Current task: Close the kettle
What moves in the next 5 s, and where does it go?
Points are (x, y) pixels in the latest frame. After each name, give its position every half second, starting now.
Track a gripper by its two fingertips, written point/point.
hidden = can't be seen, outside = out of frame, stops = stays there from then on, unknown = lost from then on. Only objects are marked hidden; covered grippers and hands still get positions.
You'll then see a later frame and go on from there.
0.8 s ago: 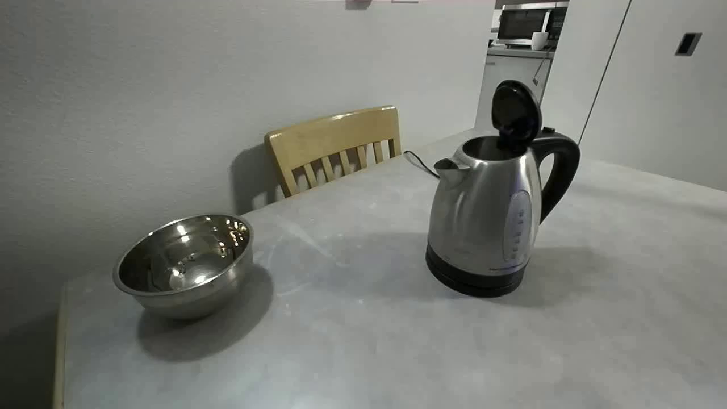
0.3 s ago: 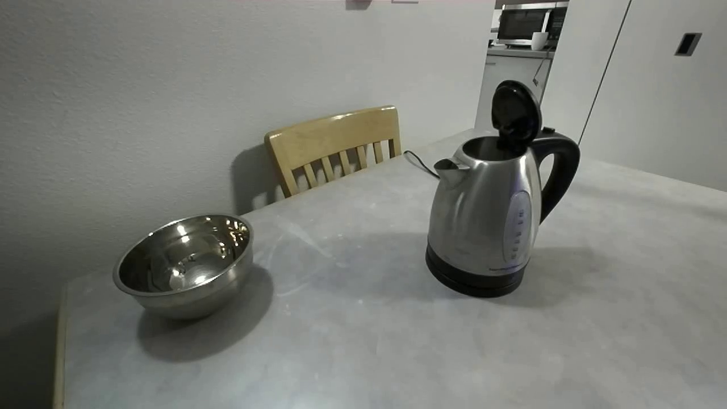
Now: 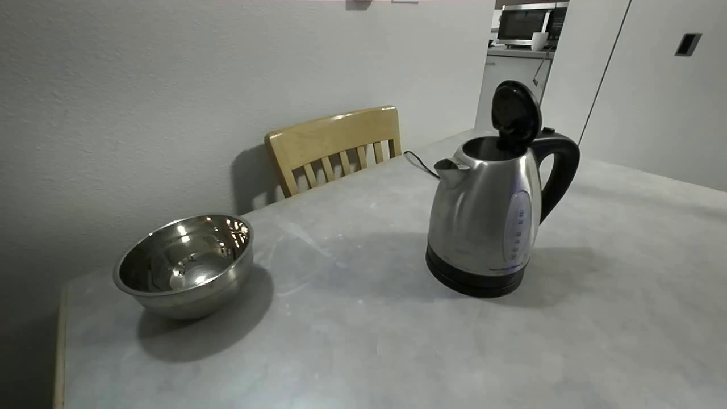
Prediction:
gripper: outside (695, 13)/outside (623, 52)/(570, 23) (600, 82)/(545, 62) (592, 89)/(564, 80) (576, 78)/(575, 78) (553, 89)/(552, 89) (548, 95)/(547, 95) (537, 92)/(536, 92) (516, 86)/(515, 86) (515, 112)/(514, 112)

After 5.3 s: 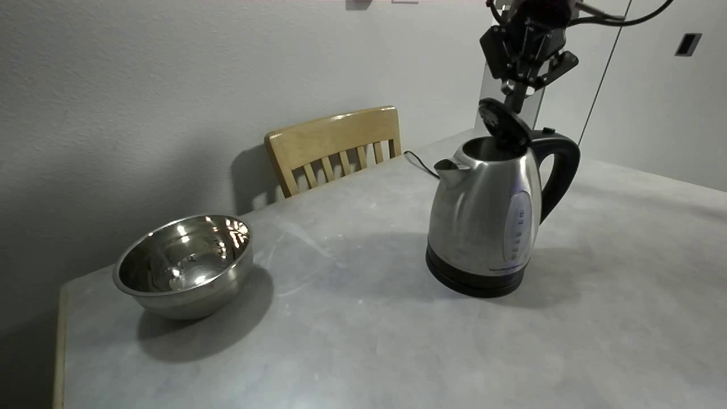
black kettle lid: (504, 124) (499, 135) (494, 145) (495, 145) (500, 142) stops
gripper: (511, 115)/(511, 115) (499, 138)/(498, 138) (484, 143)/(483, 143) (480, 145)/(480, 145) (483, 143)/(483, 143) (487, 141)/(487, 142) (490, 133)/(489, 133) (494, 111)/(493, 111) (508, 107)/(478, 113) (523, 95)/(454, 108) (518, 90)/(440, 101)

